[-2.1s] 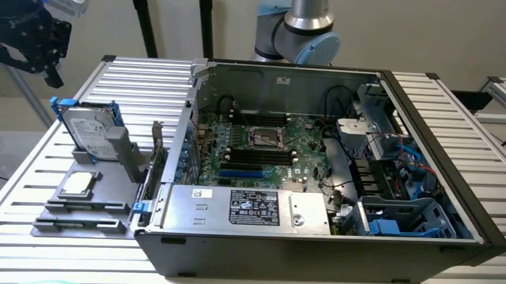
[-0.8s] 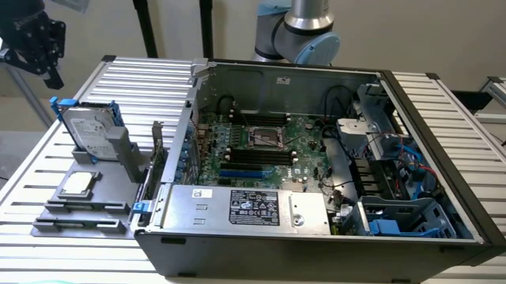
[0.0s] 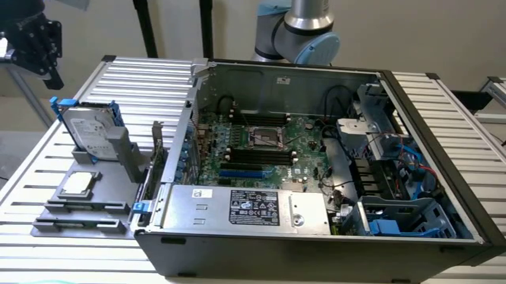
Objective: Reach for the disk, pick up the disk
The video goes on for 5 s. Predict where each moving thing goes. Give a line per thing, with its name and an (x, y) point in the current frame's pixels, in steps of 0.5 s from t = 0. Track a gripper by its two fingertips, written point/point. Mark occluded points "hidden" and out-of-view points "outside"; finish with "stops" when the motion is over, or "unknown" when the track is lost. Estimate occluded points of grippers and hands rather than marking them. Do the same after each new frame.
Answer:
gripper: (61, 92)/(61, 92) (61, 92)/(61, 92) (61, 92)/(61, 92) (63, 88)/(59, 96) (65, 85)/(57, 98) (67, 86)/(58, 102) (70, 90)/(60, 106) (72, 93)/(63, 109) (74, 95)/(65, 111) (76, 97)/(67, 113) (78, 99)/(68, 115)

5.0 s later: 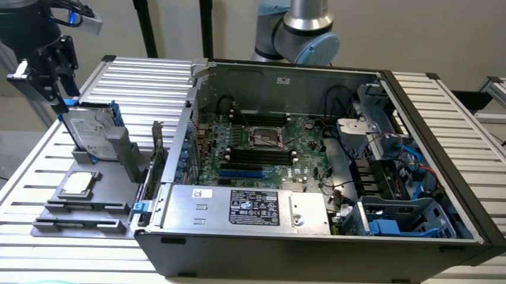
gripper: (78, 99)/(68, 115) (80, 102)/(71, 118) (82, 105)/(73, 122) (84, 108)/(75, 125) (84, 110)/(75, 126) (83, 110)/(75, 127) (84, 111)/(75, 127) (84, 111)/(75, 127) (82, 115)/(78, 125) stops

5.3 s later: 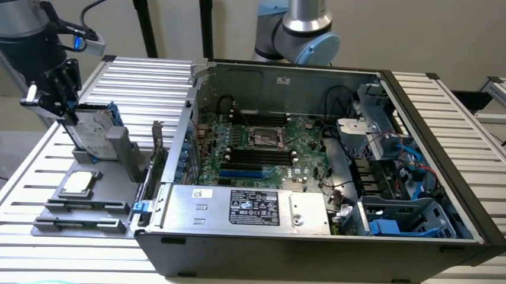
hard disk in blue caddy: (96, 133) (96, 133) (96, 133) (96, 133) (96, 133) (94, 130) (92, 124) (89, 117) (87, 107) (86, 97) (85, 87)
gripper: (81, 118)/(77, 126) (81, 119)/(76, 127) (81, 119)/(76, 127) (81, 119)/(76, 127) (80, 118)/(76, 127) (79, 116)/(74, 124) (76, 110)/(71, 119) (72, 101)/(66, 110) (67, 92)/(61, 100) (62, 82)/(57, 90) (62, 71)/(56, 80)

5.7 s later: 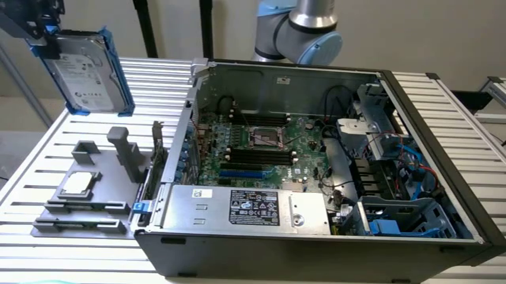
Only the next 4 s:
hard disk in blue caddy: (84, 73) (95, 69) (106, 65) (118, 63) (132, 63) (145, 63) (159, 63) (173, 65) (188, 68)
gripper: (64, 56)/(58, 64) (74, 50)/(68, 58) (84, 46)/(79, 55) (96, 43)/(91, 52) (109, 40)/(103, 49) (123, 40)/(118, 50) (137, 42)/(133, 52) (153, 45)/(149, 55) (169, 48)/(166, 58)

